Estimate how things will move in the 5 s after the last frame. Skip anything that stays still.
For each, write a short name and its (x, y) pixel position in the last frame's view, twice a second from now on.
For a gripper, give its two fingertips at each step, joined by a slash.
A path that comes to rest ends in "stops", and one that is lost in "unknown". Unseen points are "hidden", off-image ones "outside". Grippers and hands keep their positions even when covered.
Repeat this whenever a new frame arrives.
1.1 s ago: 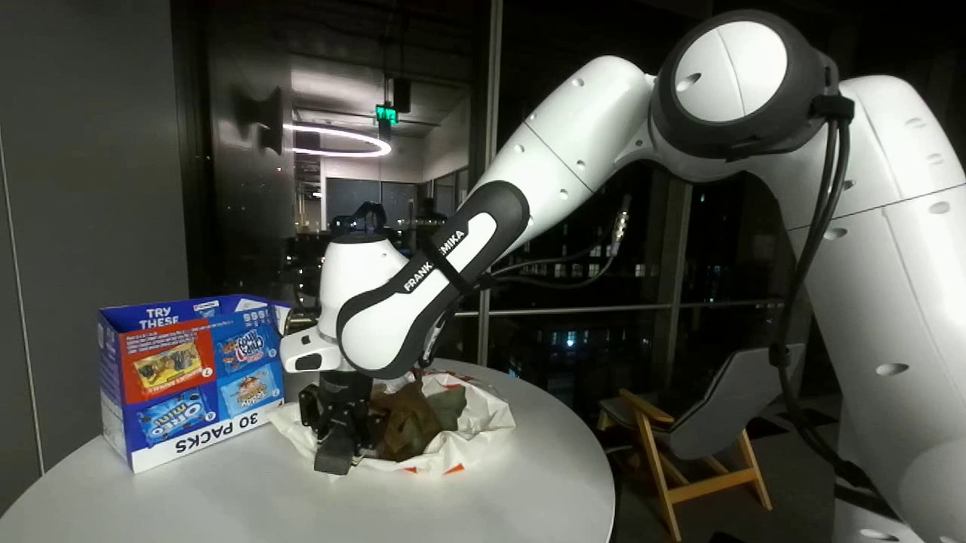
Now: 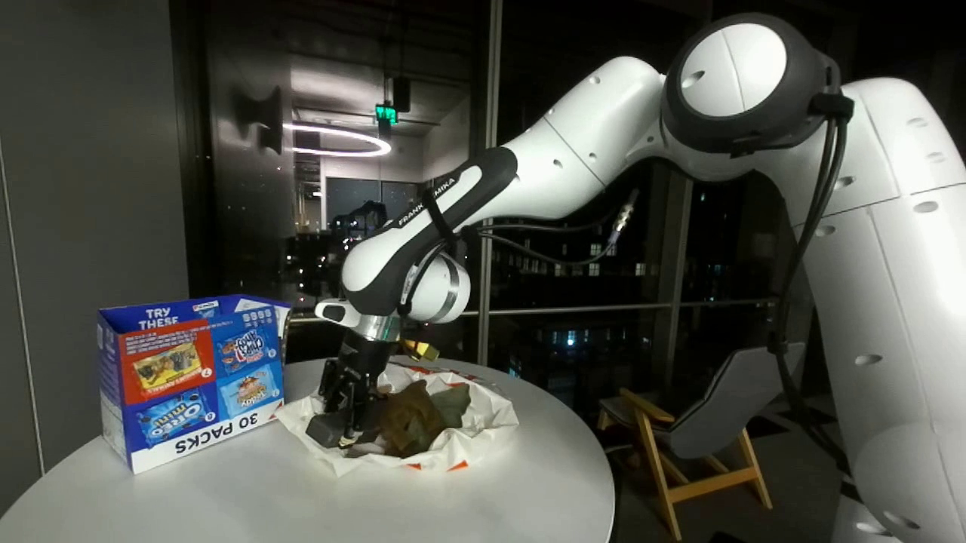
white and orange plastic bag: (401, 422) (402, 422) (417, 413) (417, 412) (417, 412) (417, 412) (417, 412) (422, 411) (424, 410) (418, 416) (404, 437)
dark grey block: (329, 428) (338, 425) (359, 425) (365, 432) (367, 434) (367, 434) (368, 434) (379, 432) (382, 431) (373, 440) (357, 468)
brown and green plush toy: (417, 418) (420, 417) (429, 410) (421, 409) (418, 409) (419, 409) (418, 408) (422, 405) (424, 404) (418, 411) (402, 431)
gripper: (327, 428)/(346, 446) (335, 427)/(353, 444) (352, 419)/(376, 438) (309, 411)/(344, 426) (318, 403)/(344, 418) (332, 413)/(355, 431) (382, 444)/(397, 472) (421, 438)/(433, 470) (431, 451)/(437, 465) (422, 465)/(423, 467) (406, 492)/(409, 494)

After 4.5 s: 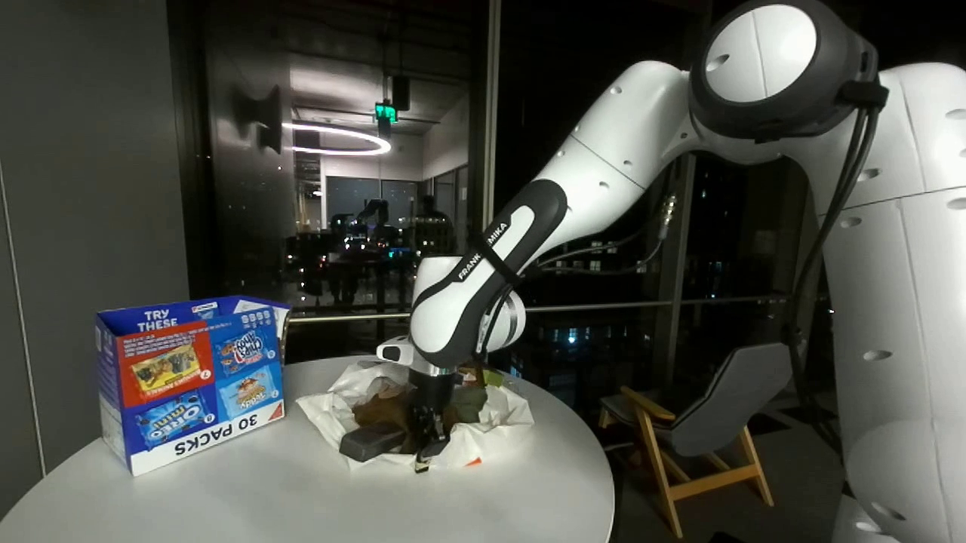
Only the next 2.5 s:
white and orange plastic bag: (418, 416) (403, 439) (407, 454) (423, 478) (435, 494) (445, 497)
dark grey block: (373, 440) (356, 470) (362, 442) (382, 450) (405, 495) hidden
brown and green plush toy: (418, 412) (401, 432) (411, 453) (429, 471) (450, 484) (472, 503)
gripper: (420, 467)/(422, 469) (407, 492)/(410, 493) (450, 445)/(456, 446) (484, 420)/(490, 420) (501, 482)/(507, 480) (492, 471)/(531, 453)

